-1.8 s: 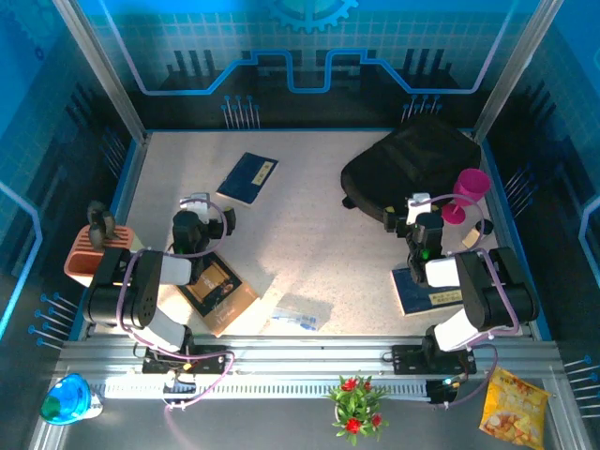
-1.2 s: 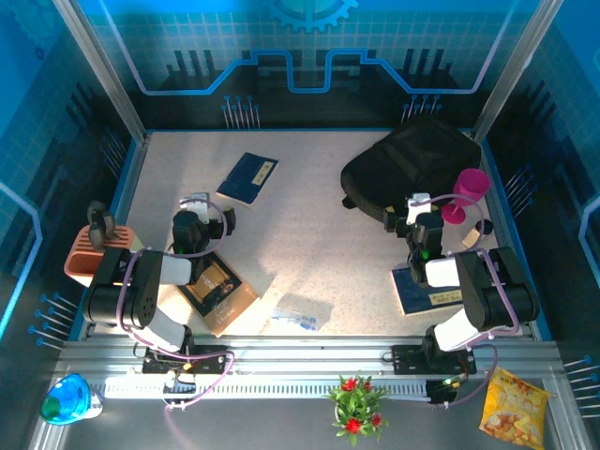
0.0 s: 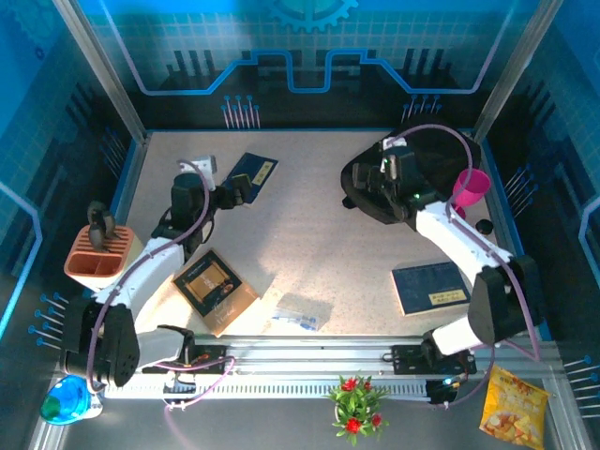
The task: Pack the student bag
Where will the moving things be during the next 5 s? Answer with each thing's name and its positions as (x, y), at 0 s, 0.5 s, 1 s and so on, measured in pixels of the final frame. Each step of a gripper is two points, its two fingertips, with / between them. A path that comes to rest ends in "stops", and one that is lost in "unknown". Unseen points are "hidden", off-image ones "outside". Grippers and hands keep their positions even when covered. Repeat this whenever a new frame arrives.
black backpack: (411, 170) (411, 170) (388, 177) (349, 197) (345, 199) (343, 199) (333, 199) (327, 199) stops
robot's left gripper: (212, 181)/(243, 178) (231, 202)/(259, 196) (226, 208)/(255, 200) (228, 202)/(256, 193) (285, 212)/(311, 205) (297, 226)/(323, 218) (276, 223)/(302, 214) (314, 223)/(332, 217) (332, 235)/(345, 231) (335, 242)/(347, 238) (345, 239)/(353, 236)
robot's right gripper: (362, 169)/(396, 169) (334, 176)/(362, 176) (304, 202)/(323, 197) (287, 219)/(306, 215) (369, 197)/(390, 207) (373, 212)/(388, 221) (355, 215)/(369, 222) (362, 232)/(373, 238) (360, 238)/(364, 240) stops

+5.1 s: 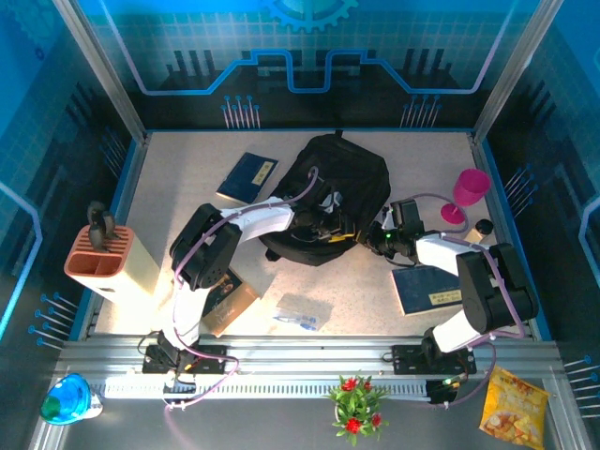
black backpack: (327, 199) (327, 199) (327, 199) (327, 199) (327, 199) (327, 199) (327, 199) (326, 198) (327, 192) (328, 186) (329, 183)
robot's left gripper: (345, 237)/(352, 235) (346, 233)/(353, 231) (347, 229)/(355, 226) (348, 225)/(356, 223) (350, 224)/(358, 222) (354, 224)/(356, 224) (356, 214)/(356, 214) (352, 219)/(352, 219) (341, 226)/(341, 226) (314, 234)/(314, 234) (305, 230)/(306, 230)
robot's right gripper: (359, 239)/(361, 241) (360, 240)/(361, 241) (360, 240)/(361, 241) (360, 239)/(362, 240) (361, 238)/(362, 239) (361, 238)/(362, 239) (366, 223)/(375, 231) (361, 221)/(370, 229) (361, 218)/(363, 220) (362, 205)/(364, 206) (363, 196)/(370, 204)

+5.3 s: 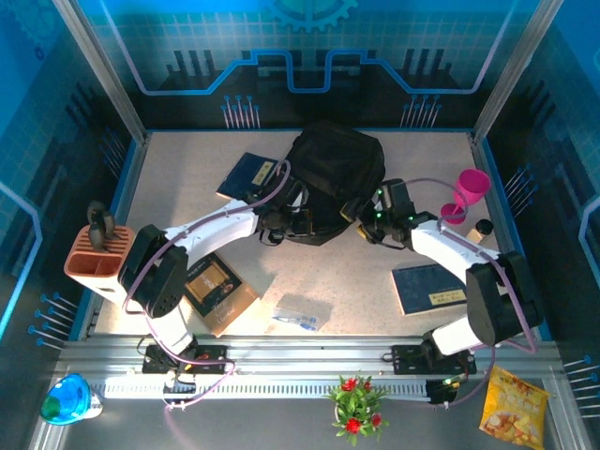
robot's left gripper: (307, 232)/(307, 232) (308, 235)/(308, 235) (297, 232)/(297, 232) (273, 225)/(273, 225) (304, 230)/(304, 230) (299, 232)/(299, 232) (282, 227)/(282, 227) (290, 230)/(290, 230) (293, 233)/(293, 233) (289, 233)/(289, 233) (283, 231)/(284, 231)
robot's right gripper: (345, 213)/(358, 228) (331, 227)/(345, 243) (334, 225)/(340, 232) (350, 211)/(357, 217) (340, 214)/(361, 232) (342, 231)/(351, 240) (348, 231)/(353, 235) (342, 222)/(355, 236) (317, 225)/(329, 244) (320, 233)/(324, 239) (324, 229)/(326, 232)

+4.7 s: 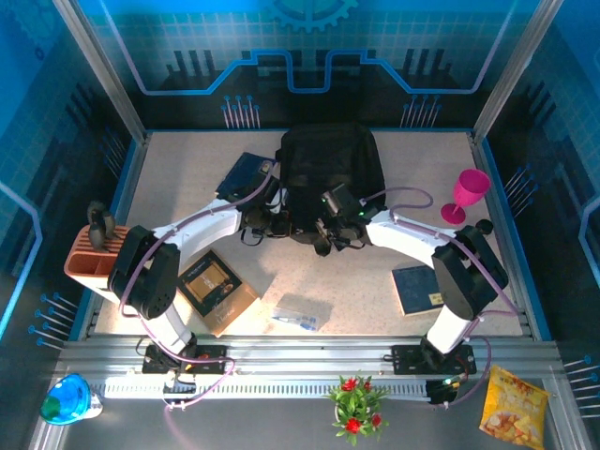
robot's left gripper: (286, 232)/(286, 232) (284, 230)/(284, 230) (316, 237)/(316, 237) (329, 242)/(329, 242) (323, 238)/(323, 238) (316, 230)/(317, 230) (317, 225)/(317, 225) (309, 231)/(309, 231) (297, 223)/(297, 223) (287, 202)/(287, 202) (270, 194)/(282, 192)
robot's right gripper: (323, 229)/(325, 233) (325, 230)/(326, 232) (348, 223)/(352, 227) (356, 221)/(372, 235) (352, 229)/(359, 236) (357, 229)/(358, 231) (357, 228)/(358, 229) (358, 230)/(359, 230) (360, 229)/(361, 230) (361, 226)/(362, 227) (353, 226)/(355, 229)

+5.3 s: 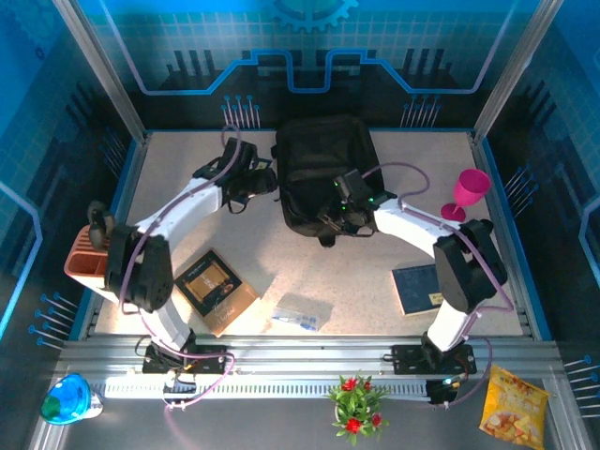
black and tan book: (215, 292) (215, 292) (218, 289) (236, 276) (254, 263) (254, 263) (254, 263) (258, 259) (262, 252) (262, 252) (263, 234)
robot's left gripper: (248, 189)/(270, 183) (221, 248)/(248, 238) (221, 278)/(244, 268) (258, 252)/(278, 241) (220, 256)/(245, 239) (213, 275)/(237, 257) (228, 280)/(241, 266) (232, 280)/(245, 265) (245, 257)/(253, 247) (247, 261)/(253, 253) (253, 258)/(255, 254)
robot's right gripper: (324, 218)/(333, 224) (318, 209)/(346, 218) (317, 206)/(346, 213) (314, 213)/(343, 218) (271, 240)/(300, 234) (263, 246)/(281, 242) (268, 249)/(278, 247) (267, 250)/(278, 248) (274, 242)/(283, 242) stops

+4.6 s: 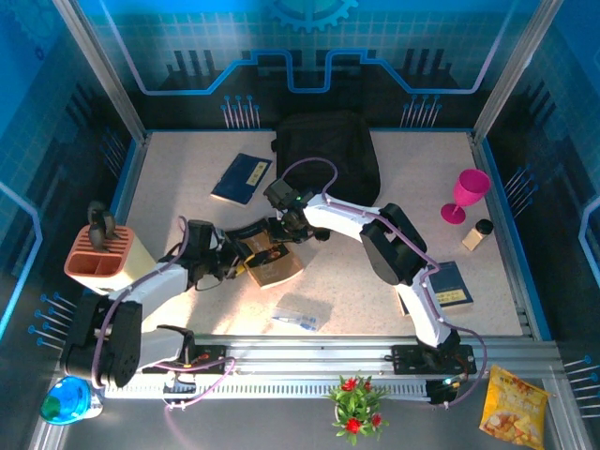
black and tan book: (262, 252) (263, 229) (264, 206) (266, 188) (268, 183) (268, 181) (293, 181) (354, 180) (414, 179) (424, 183) (419, 190)
robot's left gripper: (248, 263)/(253, 255) (253, 256)/(255, 253) (251, 229)/(252, 226) (261, 191)/(261, 188) (262, 187)/(263, 184) (263, 187)/(263, 183) (267, 191)/(267, 186) (293, 188)/(310, 180) (340, 205)/(356, 208) (354, 208)/(363, 211) (355, 210)/(357, 210)
robot's right gripper: (275, 242)/(283, 241) (278, 243)/(292, 242) (294, 218)/(319, 226) (298, 193)/(309, 217) (293, 185)/(298, 209) (295, 186)/(298, 197) (300, 189)/(301, 192) (373, 167)/(375, 170) (434, 183)/(437, 186) (433, 194)/(436, 197) (432, 197)/(435, 200)

